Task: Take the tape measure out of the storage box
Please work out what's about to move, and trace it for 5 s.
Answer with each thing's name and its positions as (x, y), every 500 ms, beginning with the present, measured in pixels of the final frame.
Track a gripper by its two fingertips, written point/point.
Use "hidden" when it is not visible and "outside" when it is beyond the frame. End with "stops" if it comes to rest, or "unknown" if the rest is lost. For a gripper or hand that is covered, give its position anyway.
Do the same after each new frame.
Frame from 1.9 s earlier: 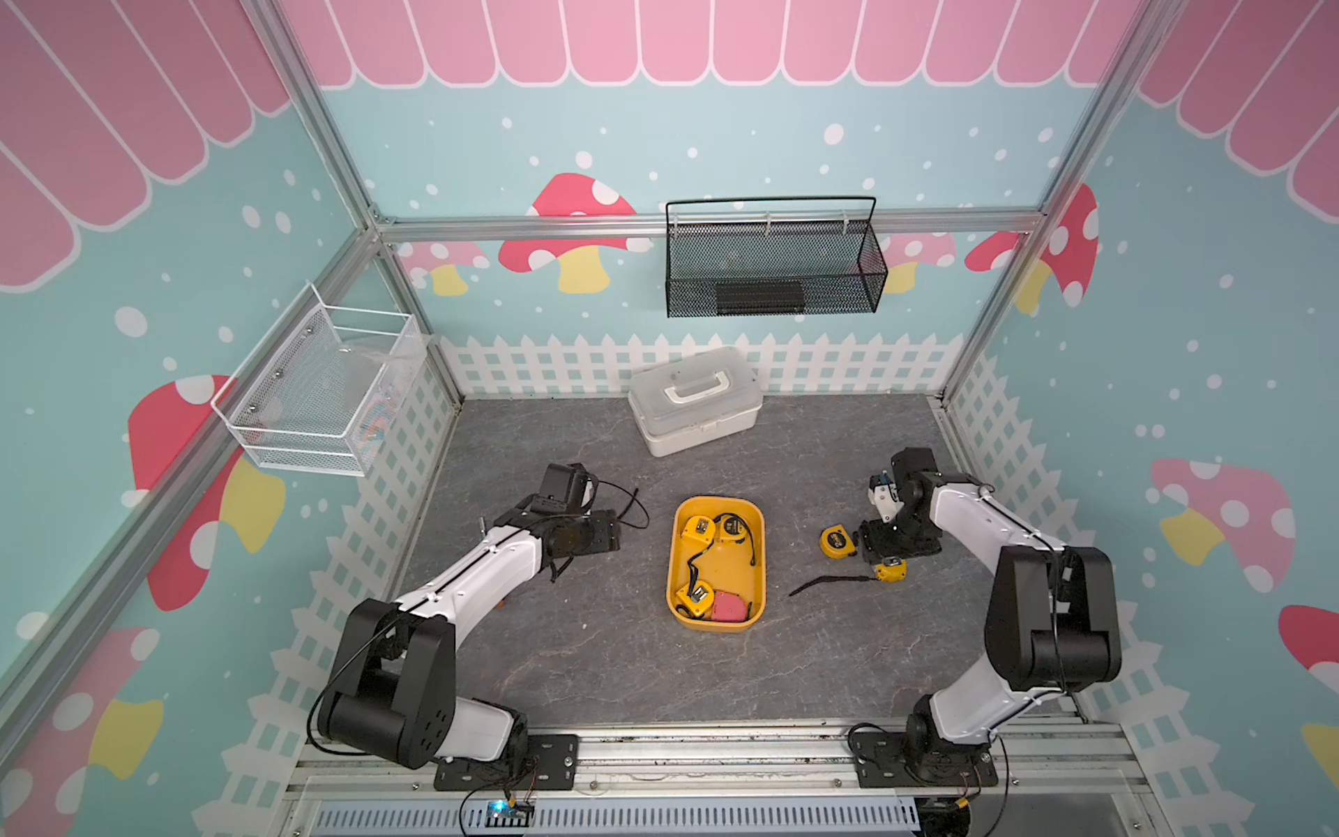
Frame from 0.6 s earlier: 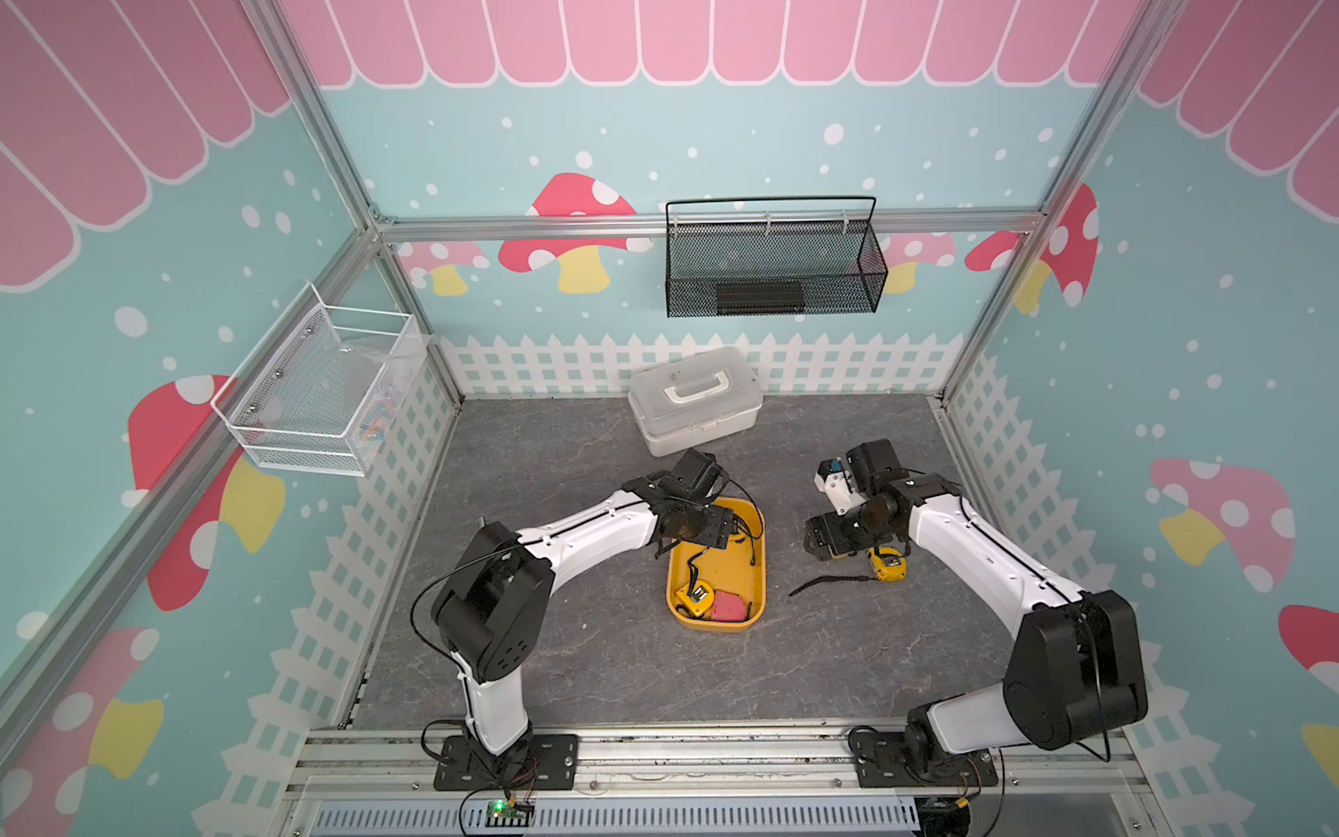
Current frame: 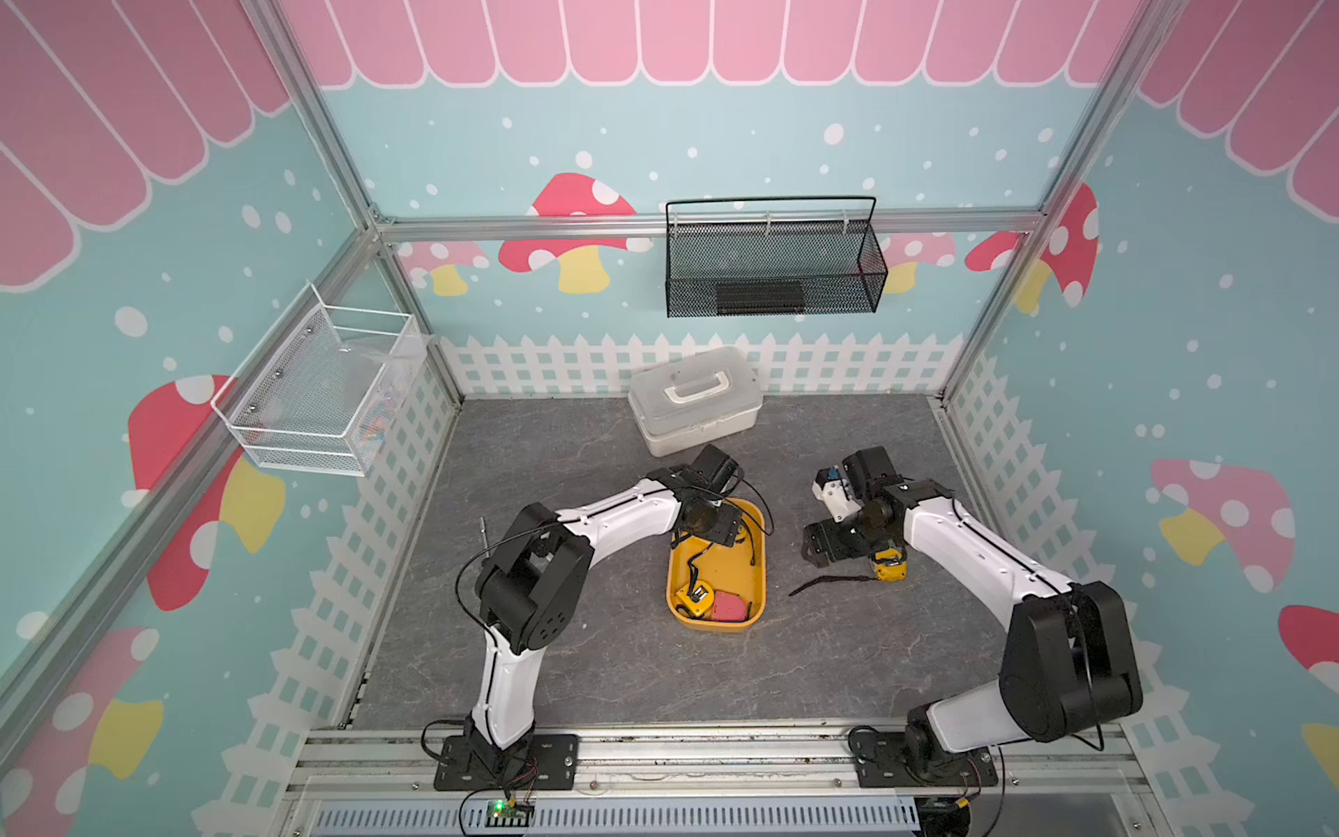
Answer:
robot's left gripper: (698, 521)/(733, 532) (699, 522)/(733, 533) (703, 528)/(737, 540) (707, 542)/(742, 554) (704, 541)/(740, 554) (693, 540)/(729, 557) (695, 545)/(730, 562) (697, 549)/(728, 564) (699, 551)/(725, 563) (702, 541)/(729, 553) (695, 507)/(724, 517)

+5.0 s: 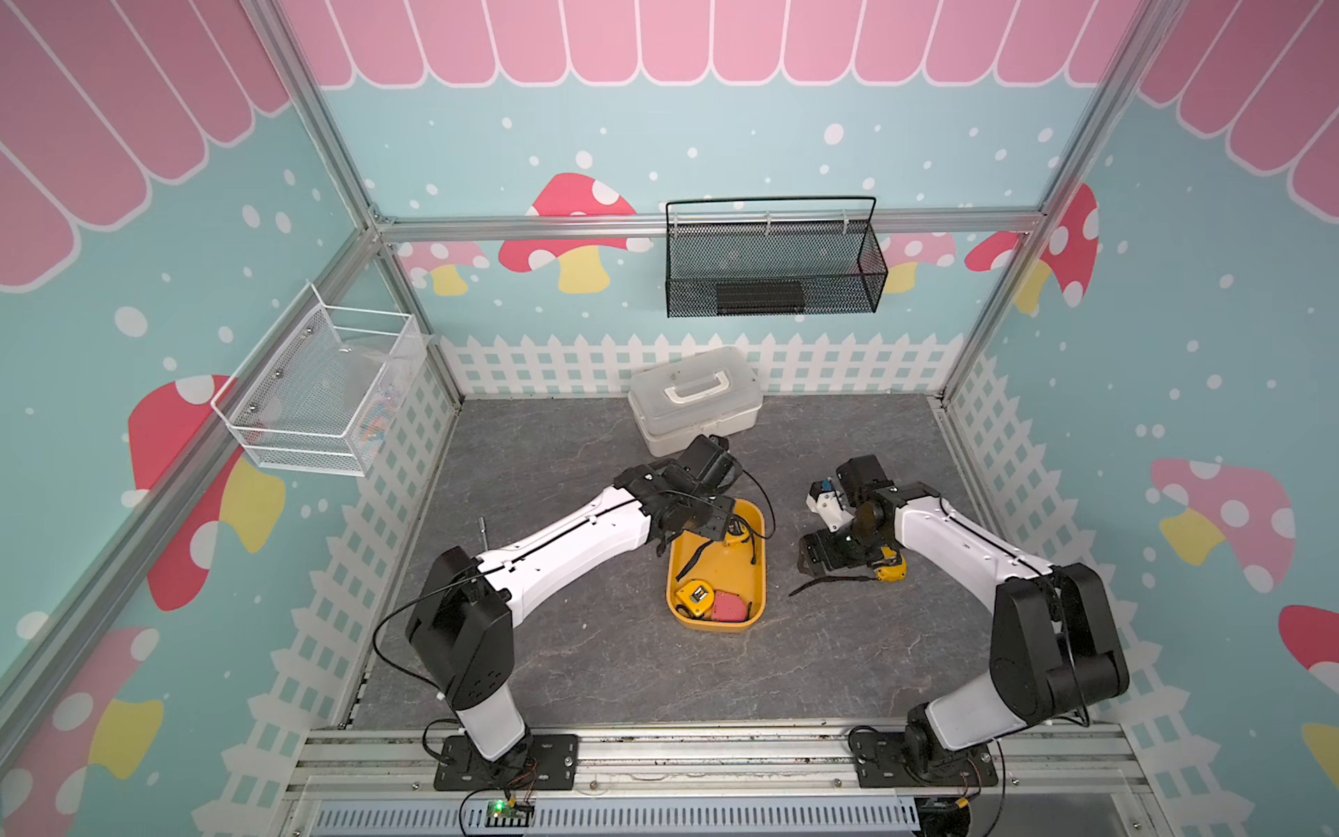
robot's left gripper: (695, 507)/(724, 517) (622, 491)/(652, 495) (592, 516)/(622, 518) (605, 537)/(633, 540) (615, 536)/(641, 540) (614, 532)/(645, 537) (608, 508)/(644, 511) (569, 530)/(610, 529) (562, 535)/(604, 531) stops
robot's right gripper: (801, 568)/(841, 558) (801, 565)/(842, 555) (800, 564)/(841, 554) (800, 565)/(841, 555) (800, 565)/(841, 555) (798, 563)/(839, 552) (761, 558)/(798, 534) (701, 602)/(728, 565) (685, 616)/(708, 577) (694, 616)/(717, 576) (702, 607)/(726, 568)

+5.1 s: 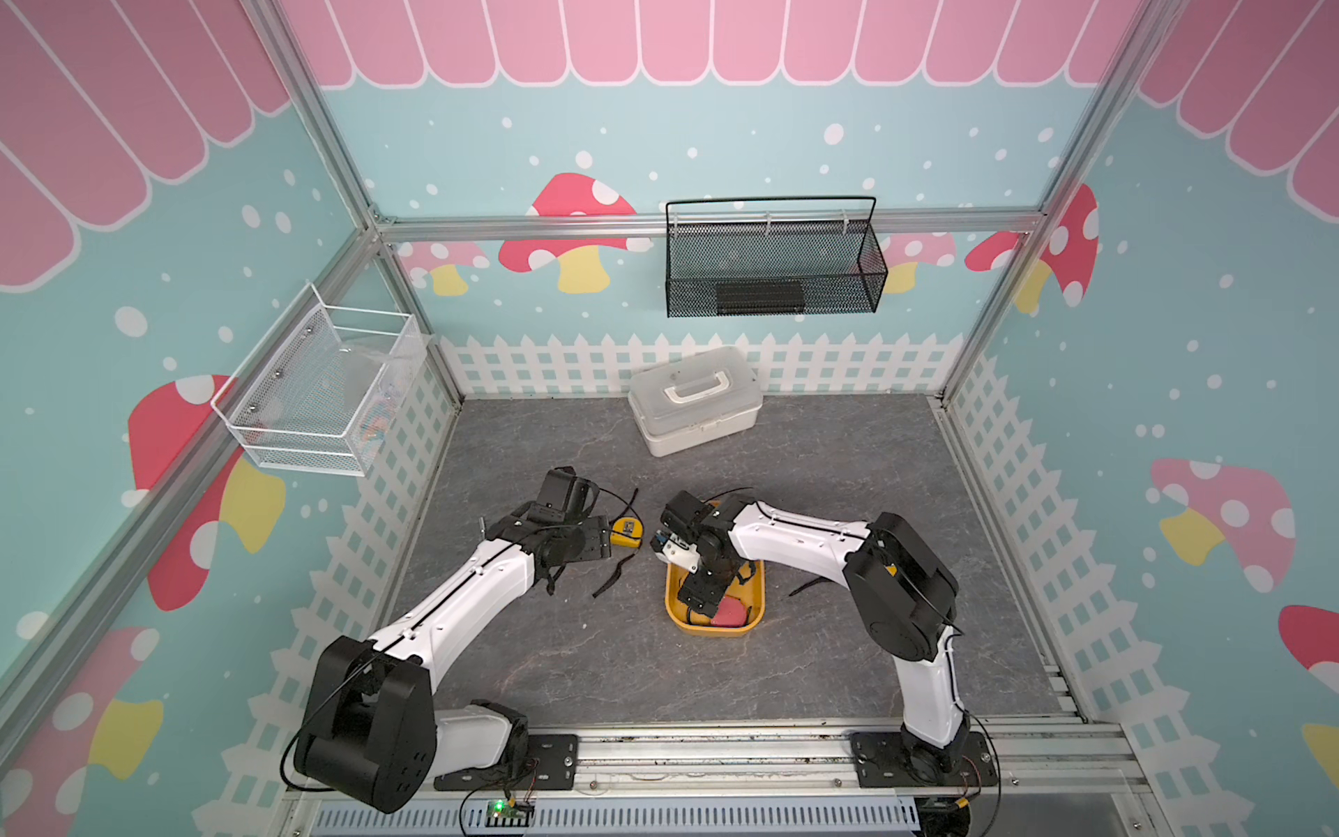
yellow tape measure: hidden hidden hidden hidden hidden hidden (799, 501) (831, 502) (852, 502) stops
robot's right gripper: (698, 609)/(720, 570) (688, 609)/(703, 568) (692, 600)/(701, 571) (709, 583)/(721, 559) (712, 567)/(727, 545) (743, 530)/(762, 510) (802, 509)/(825, 496) (820, 504)/(843, 497) (843, 503)/(868, 499) (843, 508)/(868, 504) (837, 514)/(874, 510)

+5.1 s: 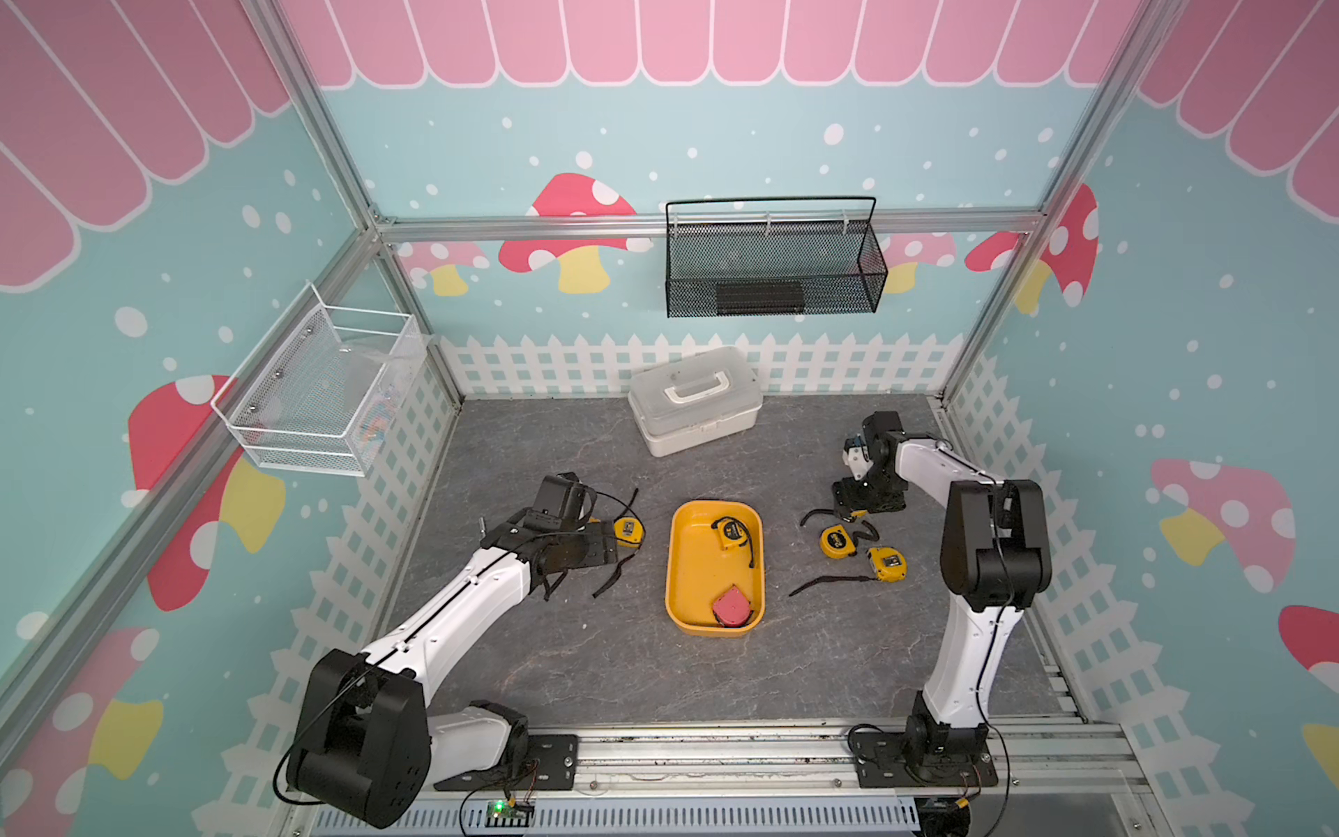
pink tape measure: (730, 607) (730, 607) (730, 607) (729, 608) (723, 610) (718, 611) (716, 611) (713, 613) (709, 615) (704, 605) (702, 598)
robot's left gripper: (571, 548)/(614, 542) (631, 536)/(673, 546) (688, 570)/(727, 591) (703, 588)/(741, 611) (707, 592)/(744, 614) (705, 577)/(743, 599) (699, 579)/(736, 603) (699, 598)/(736, 620) (704, 599)/(733, 617) (705, 589)/(729, 604) (695, 568)/(728, 588)
robot's right gripper: (838, 513)/(875, 509) (831, 502)/(871, 496) (824, 541)/(867, 535) (822, 548)/(865, 544) stops

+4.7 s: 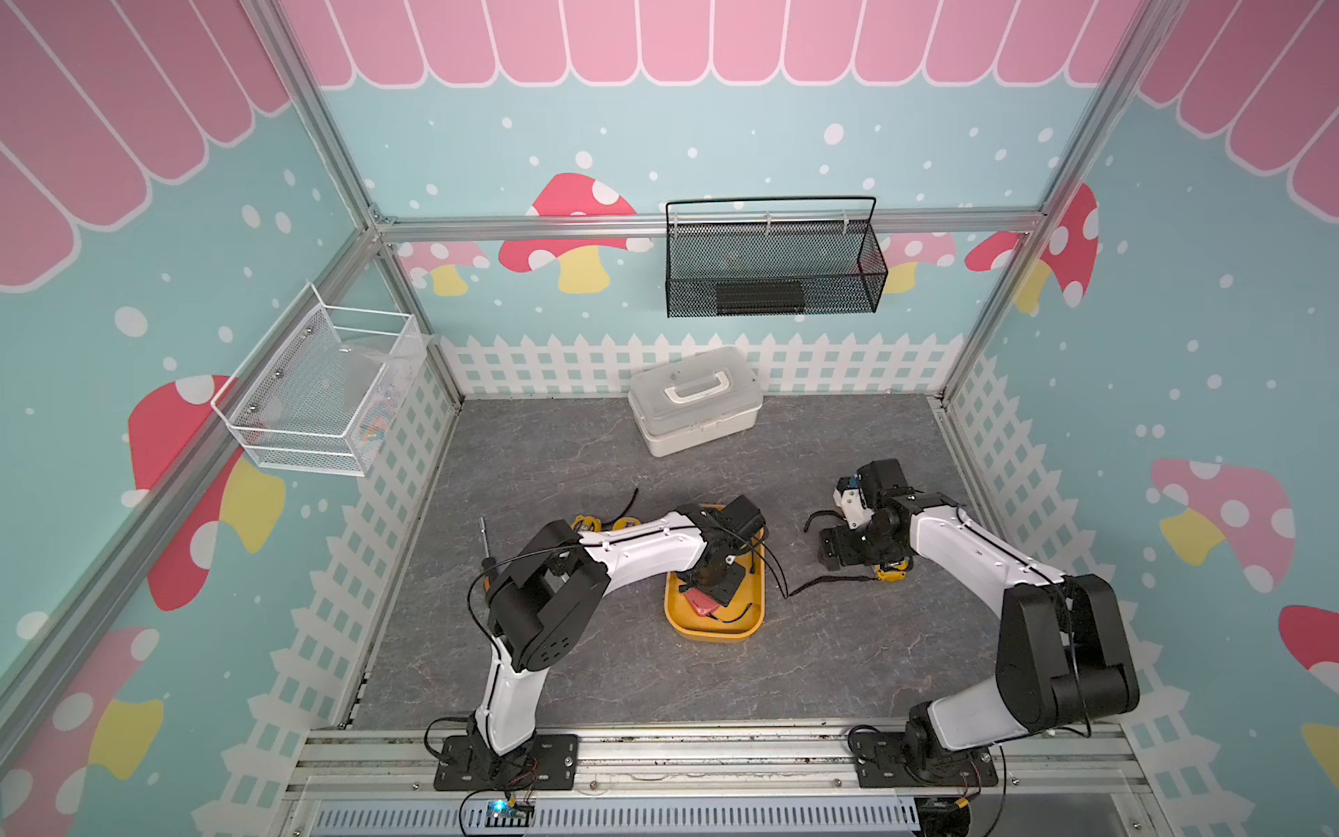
pink tape measure: (703, 601) (701, 596) (699, 596) (697, 596) (704, 593) (713, 583) (712, 575) hidden hidden (556, 525) (555, 548)
robot's left gripper: (702, 579)/(726, 594) (694, 568)/(728, 589) (689, 579)/(722, 602) (685, 585)/(714, 609) (690, 579)/(716, 599) (702, 569)/(726, 588) (699, 566)/(723, 583) (686, 531)/(712, 545) (614, 501)/(642, 507) (551, 517)/(580, 517) (544, 548)/(573, 546)

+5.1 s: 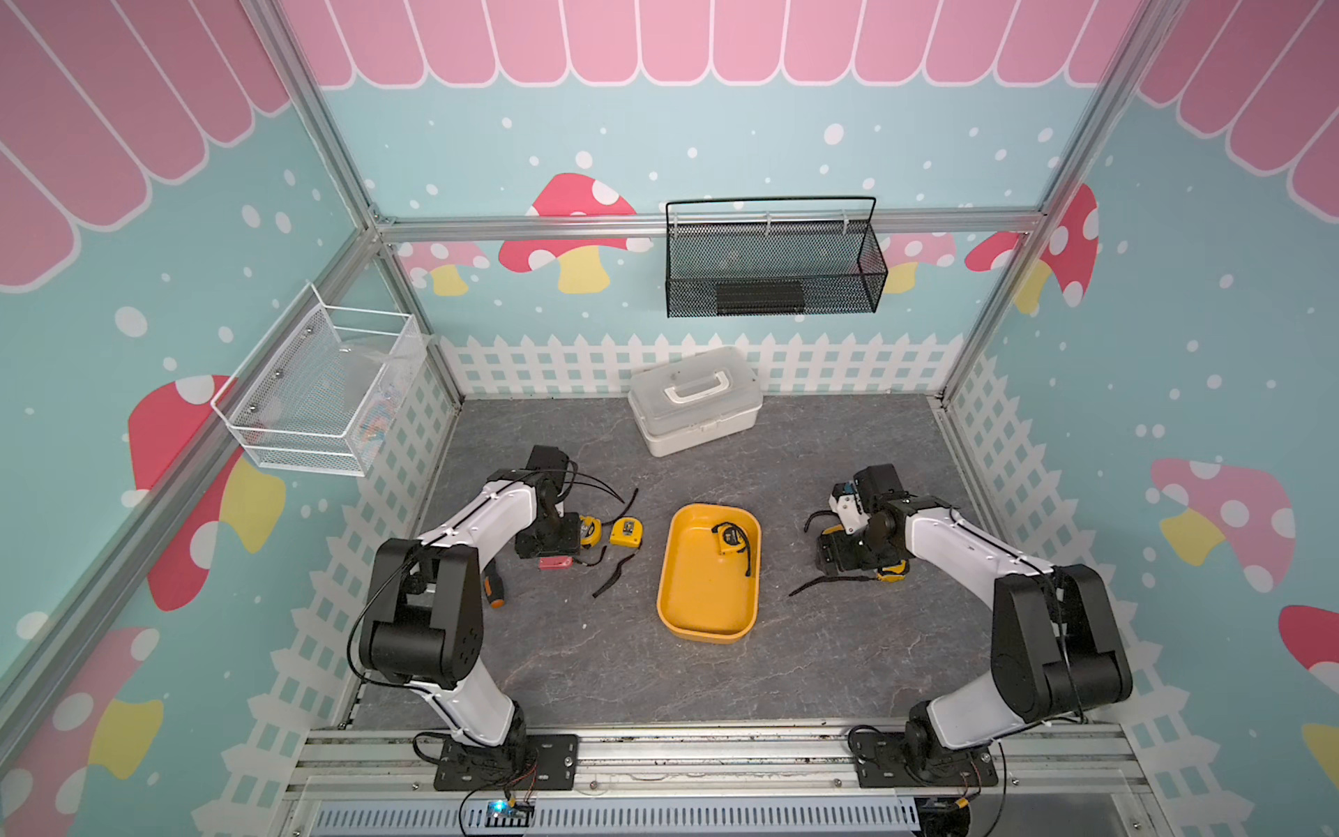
robot's left gripper: (544, 553)/(572, 551) (541, 568)/(570, 565) (535, 570)/(574, 566) (527, 535)/(570, 527) (541, 544)/(584, 536) (551, 549)/(593, 542) (556, 550)/(598, 543) stops
robot's right gripper: (818, 564)/(861, 558) (818, 566)/(861, 559) (818, 566)/(861, 559) (782, 535)/(823, 520) (716, 546)/(752, 521) (709, 558)/(743, 531) stops

